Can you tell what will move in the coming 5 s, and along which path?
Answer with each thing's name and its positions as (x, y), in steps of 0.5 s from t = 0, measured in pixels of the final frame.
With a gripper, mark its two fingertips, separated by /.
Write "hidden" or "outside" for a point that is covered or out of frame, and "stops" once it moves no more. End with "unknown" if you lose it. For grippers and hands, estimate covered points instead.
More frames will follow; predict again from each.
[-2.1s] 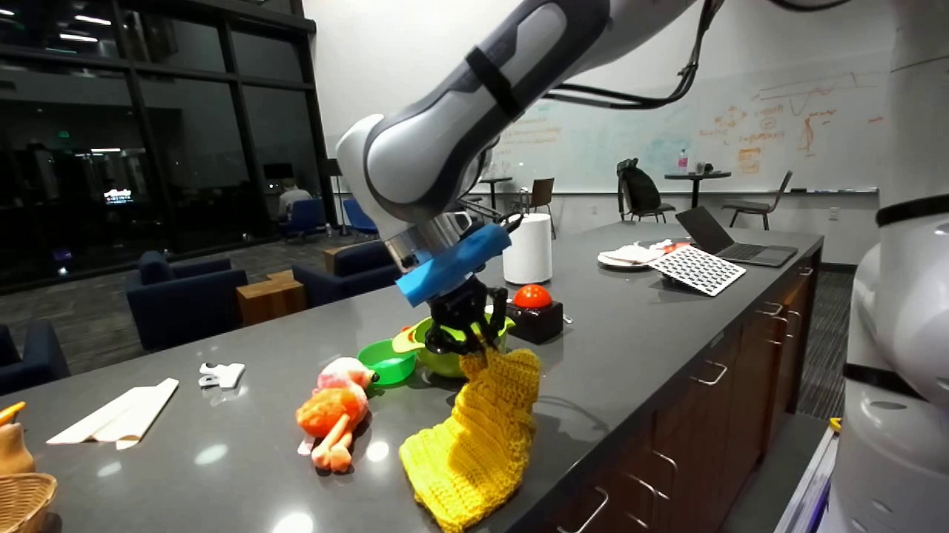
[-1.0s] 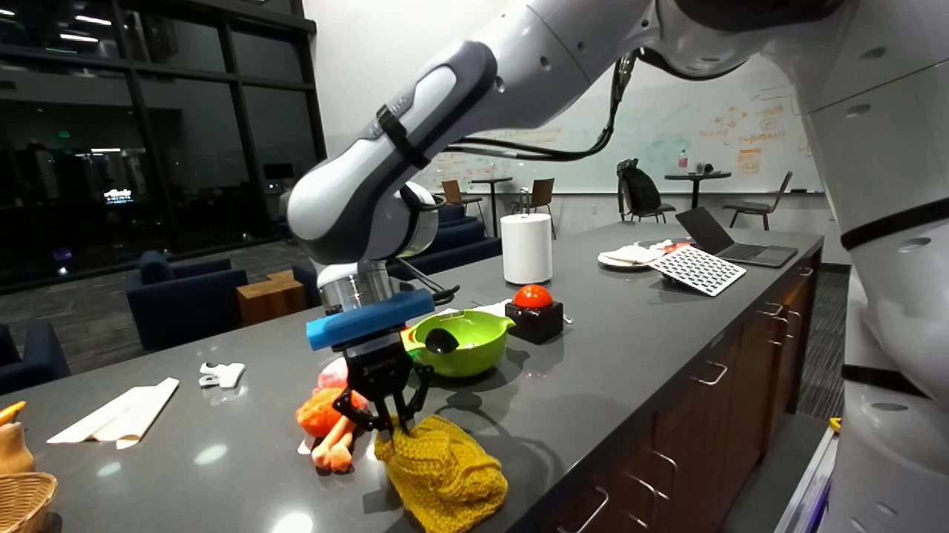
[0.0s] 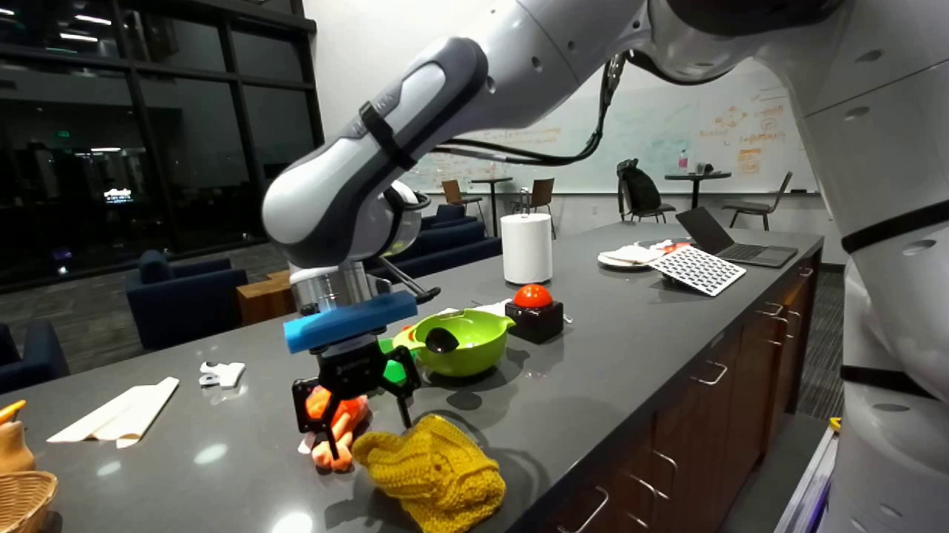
flamingo plush toy: (335, 412) (335, 412) (334, 412) (330, 410) (324, 408) (320, 405) (317, 385) (323, 350) (364, 299) (430, 250) (500, 239)
gripper: (405, 427)/(342, 454) (377, 384)/(316, 408) (364, 390)/(309, 411) (354, 396)/(303, 416) (336, 396)/(309, 408) (327, 391)/(308, 398) (320, 372)/(307, 377) (323, 335)/(310, 340) (361, 287)/(349, 292) (432, 235)/(420, 239) (500, 223)/(488, 227)

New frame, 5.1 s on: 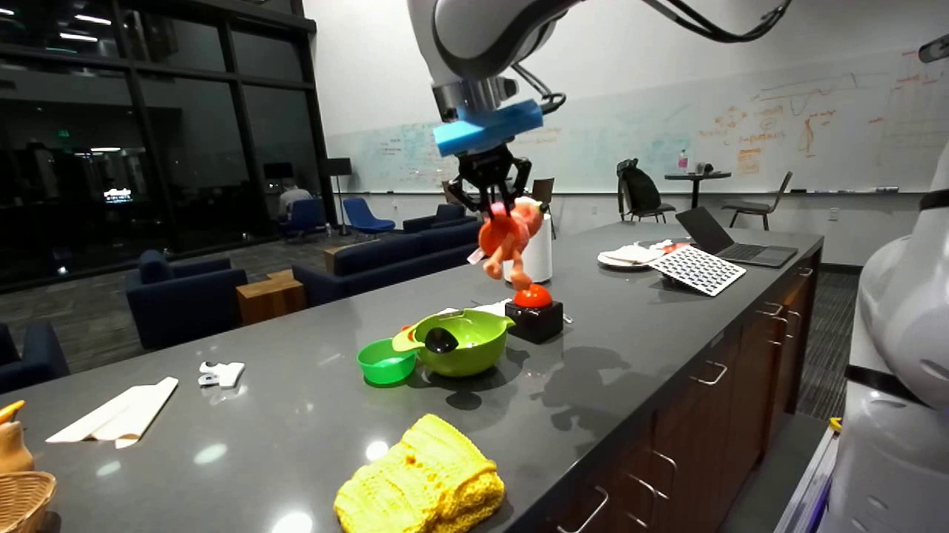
flamingo plush toy: (509, 238) (559, 283) (577, 319) (577, 350) (566, 376) (561, 387) stops
gripper: (509, 226)/(497, 230) (560, 268)/(548, 271) (582, 306)/(569, 308) (580, 334)/(567, 335) (568, 361)/(555, 361) (570, 377)/(544, 377) (570, 360)/(521, 363) (549, 325)/(500, 336) (487, 293)/(441, 308) (438, 302)/(402, 325) (404, 319)/(376, 346)

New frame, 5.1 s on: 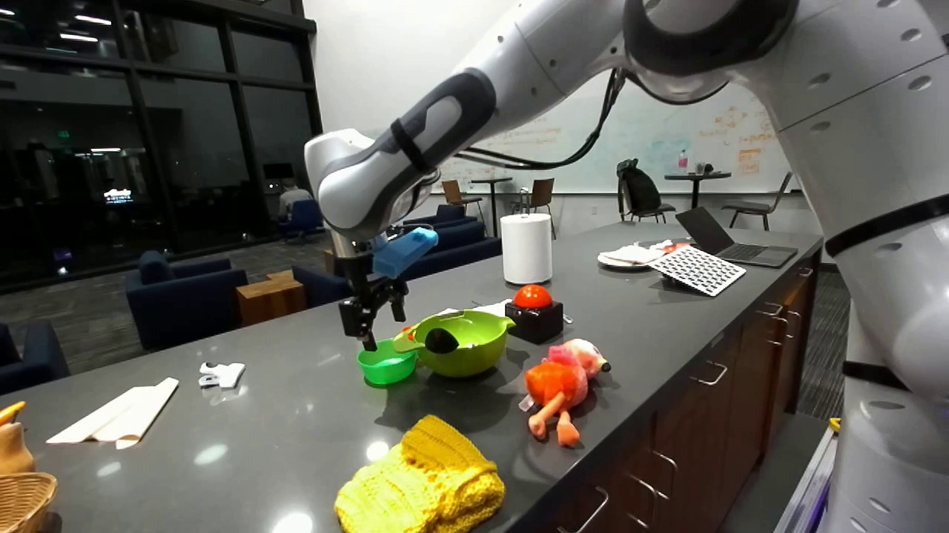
small translucent green bowl: (387, 363) (387, 363) (387, 363) (387, 363) (389, 359) (392, 355) (393, 354) (393, 354) (384, 359) (363, 359) (341, 343)
gripper: (400, 322)/(373, 348) (385, 335)/(364, 361) (380, 344)/(361, 369) (380, 353)/(358, 377) (383, 359)/(362, 378) (379, 367)/(372, 373) (381, 366)/(379, 368) (382, 366)/(381, 367) (379, 369)/(378, 370) (358, 374)/(357, 375) (331, 361)/(331, 362)

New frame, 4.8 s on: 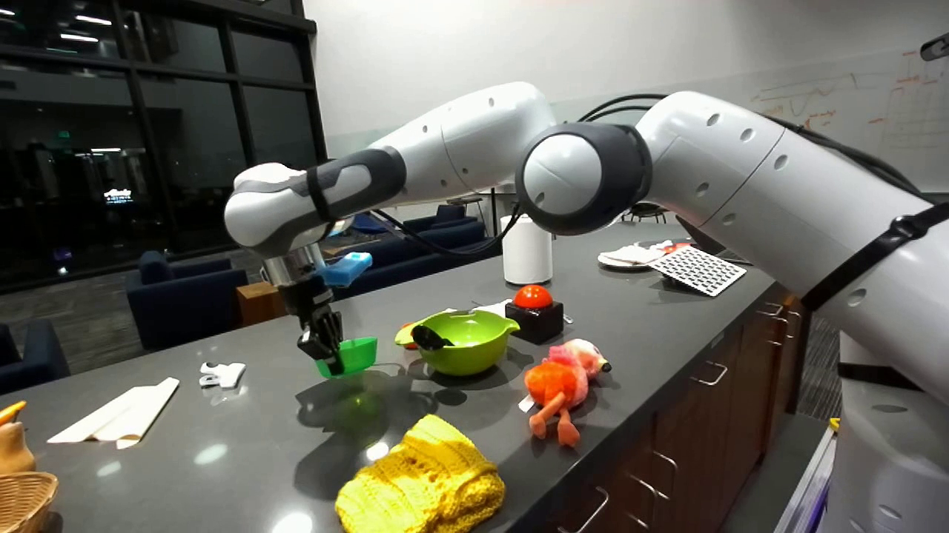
small translucent green bowl: (347, 357) (335, 323) (365, 283) (422, 284) (475, 328) (534, 383) (555, 416) (521, 407) (495, 402) (485, 405) (478, 409)
gripper: (340, 369)/(339, 370) (321, 336)/(320, 337) (341, 294)/(339, 295) (397, 296)/(395, 297) (448, 333)/(446, 334) (502, 399)/(499, 400) (525, 434)/(522, 435) (481, 416)/(478, 417) (453, 416)/(451, 417) (450, 420)/(448, 421) (447, 425)/(444, 426)

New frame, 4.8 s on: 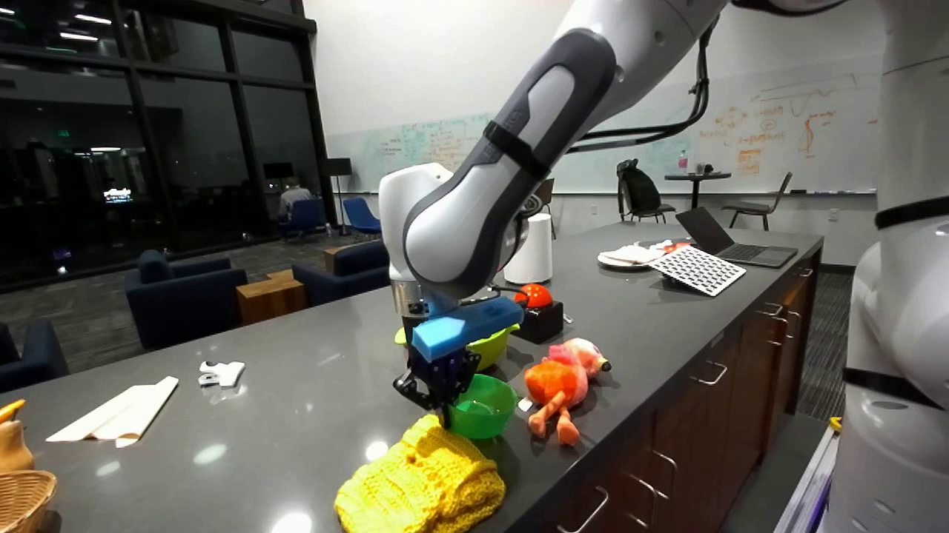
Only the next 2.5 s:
gripper: (448, 424)/(446, 425) (451, 423)/(439, 430) (460, 410)/(424, 432) (459, 384)/(413, 409) (475, 348)/(429, 369) (503, 315)/(458, 333)

